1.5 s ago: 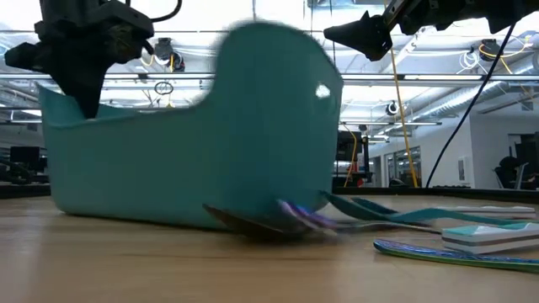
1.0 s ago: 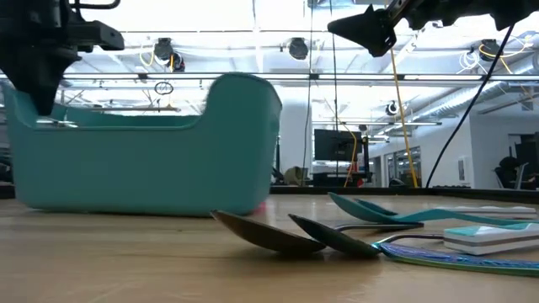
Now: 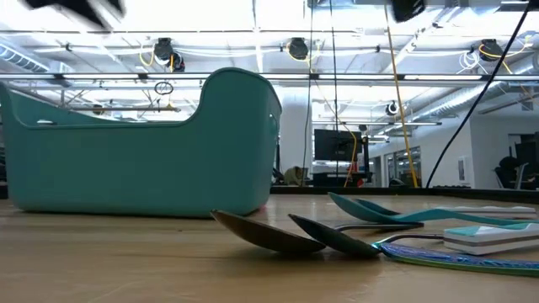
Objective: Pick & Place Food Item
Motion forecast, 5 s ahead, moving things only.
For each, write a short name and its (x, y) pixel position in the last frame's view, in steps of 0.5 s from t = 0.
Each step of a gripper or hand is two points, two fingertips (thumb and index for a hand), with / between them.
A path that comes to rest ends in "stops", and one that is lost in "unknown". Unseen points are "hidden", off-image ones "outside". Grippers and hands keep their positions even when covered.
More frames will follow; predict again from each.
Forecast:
tall tan labelled can: hidden hidden hidden hidden hidden hidden (300, 22) (273, 61) (257, 28) (256, 14) (250, 9)
robot's left gripper: (110, 37)/(124, 21) outside (186, 8)/outside (192, 19)/outside (193, 20)/outside (196, 13)/outside (204, 27)/(205, 14) (236, 54)/(237, 36) (250, 65)/(250, 48) (255, 50)/(254, 35) (261, 32)/(260, 16)
robot's right gripper: outside outside outside outside outside outside outside/(313, 22) (286, 37)/(284, 55) (270, 9)/(270, 26) outside/(269, 11) (313, 7)/(306, 27)

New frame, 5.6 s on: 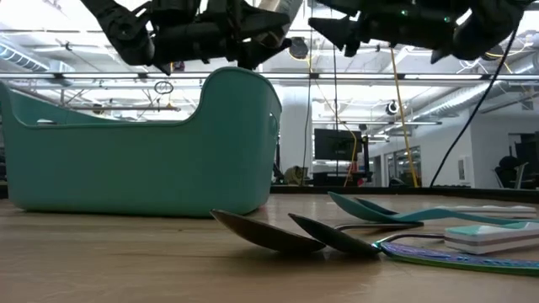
tall tan labelled can: (275, 14) (276, 19) (280, 25) (322, 67) (316, 81) (314, 73) (314, 74) (291, 41) hidden hidden hidden
robot's left gripper: (291, 39)/(288, 19) (292, 46)/(291, 27) (290, 54)/(290, 31) (266, 43)/(267, 10) (304, 59)/(310, 41) (308, 61)/(313, 43) (315, 70)/(317, 56) (268, 38)/(271, 25) (231, 117)/(239, 110) (214, 142)/(224, 138) (213, 151)/(227, 148)
robot's right gripper: outside/(308, 23) (266, 3)/(267, 30) (267, 15)/(268, 38) (308, 79)/(312, 89) (302, 92)/(307, 100) (301, 86)/(305, 95) (301, 86)/(305, 95) (316, 74)/(316, 86) (327, 72)/(326, 84) stops

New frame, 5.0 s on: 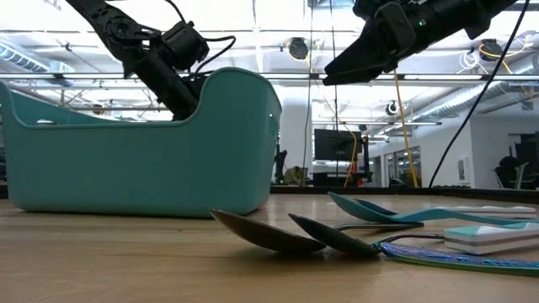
small clear jar with orange label: hidden hidden hidden hidden hidden hidden hidden (534, 88) (427, 67) (354, 54) (324, 51)
robot's left gripper: (213, 151)/(227, 148) (213, 144)/(226, 139) (217, 107)/(229, 98) (219, 106)/(231, 98) (218, 106)/(231, 97) (217, 108)/(232, 95) (217, 108)/(232, 95) (219, 108)/(233, 94) (242, 77)/(250, 54) (258, 42)/(258, 15) (276, 64)/(275, 39)
robot's right gripper: (326, 70)/(325, 83) (326, 70)/(325, 83) (329, 63)/(329, 90) (407, 16)/(375, 66) outside outside outside outside (436, 54)/(427, 65) (328, 43)/(324, 51) (302, 50)/(300, 57)

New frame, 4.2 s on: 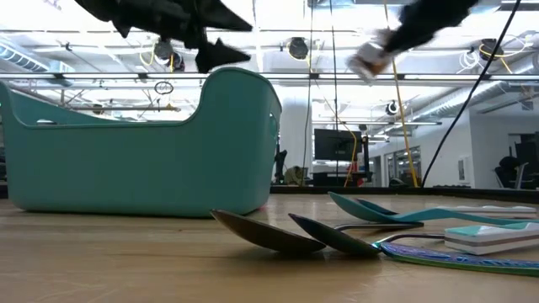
small clear jar with orange label: (374, 56) (344, 53) (314, 50) (288, 43) (277, 20) (275, 12) (278, 14) (279, 16) (281, 18) (290, 33) (307, 72)
robot's left gripper: (251, 58)/(252, 30) (264, 49)/(264, 23) (284, 69)/(285, 45) (294, 64)/(294, 50) (292, 30)/(289, 16) (285, 17)/(279, 1) (287, 20)/(281, 5) (287, 23)/(282, 7) (288, 25)/(282, 8) (293, 57)/(284, 20) (276, 60)/(280, 43)
robot's right gripper: (386, 50)/(380, 57) (313, 46)/(310, 53) (298, 41)/(297, 48) (300, 45)/(298, 52) (347, 60)/(342, 72) (330, 28)/(334, 39) outside/(294, 21) outside/(281, 19) (278, 4)/(280, 18) (288, 22)/(289, 33) (304, 72)/(307, 76)

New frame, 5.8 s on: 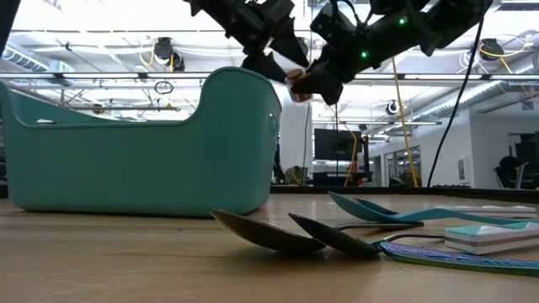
small clear jar with orange label: (299, 86) (301, 89) (303, 95) (306, 114) (287, 187) (278, 187) (277, 187) (272, 187) (270, 187) (266, 187) (265, 187)
robot's left gripper: (292, 83)/(308, 67) (297, 90)/(310, 78) (300, 87)/(303, 84) (299, 87)/(302, 83) (271, 60)/(275, 54) (254, 70)/(258, 65) (251, 73)/(254, 69) stops
robot's right gripper: (295, 89)/(301, 81) (296, 93)/(301, 83) (296, 91)/(300, 80) (298, 94)/(300, 87) (301, 88)/(301, 87) (293, 133)/(294, 136) (270, 172)/(276, 176) (281, 182)/(288, 186) (274, 177)/(279, 177) (276, 195)/(279, 194) (272, 191)/(275, 190)

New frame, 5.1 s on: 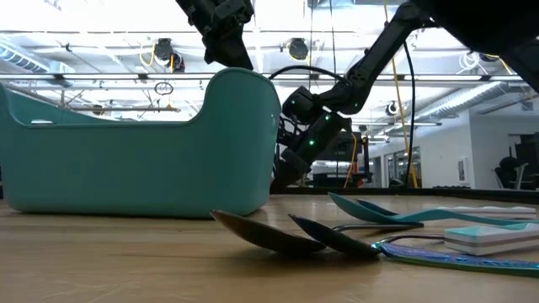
small clear jar with orange label: (264, 187) (265, 187) (267, 187) (264, 187) (262, 187) (261, 188) hidden hidden (286, 173) (296, 118) (303, 74)
human hand: outside outside outside (413, 130)/(403, 130) (438, 142)/(425, 140) (447, 147)/(430, 143) (414, 149)/(397, 142) (472, 223)/(451, 210) outside outside outside
robot's left gripper: (249, 75)/(252, 71) (246, 77)/(248, 73) (244, 91)/(246, 86) (240, 81)/(242, 76) (239, 81)/(241, 75) (239, 81)/(241, 75) (239, 81)/(241, 75) (239, 81)/(241, 75) (242, 78)/(244, 72) (245, 77)/(247, 69) (279, 60)/(280, 39)
robot's right gripper: (272, 191)/(274, 190) (278, 182)/(278, 182) (271, 145)/(278, 146) (265, 179)/(270, 180) (269, 184)/(270, 182) (268, 185)/(268, 185) (258, 185)/(259, 183) (255, 189)/(256, 188) (297, 172)/(298, 173) (319, 125)/(320, 131) (306, 76)/(305, 85)

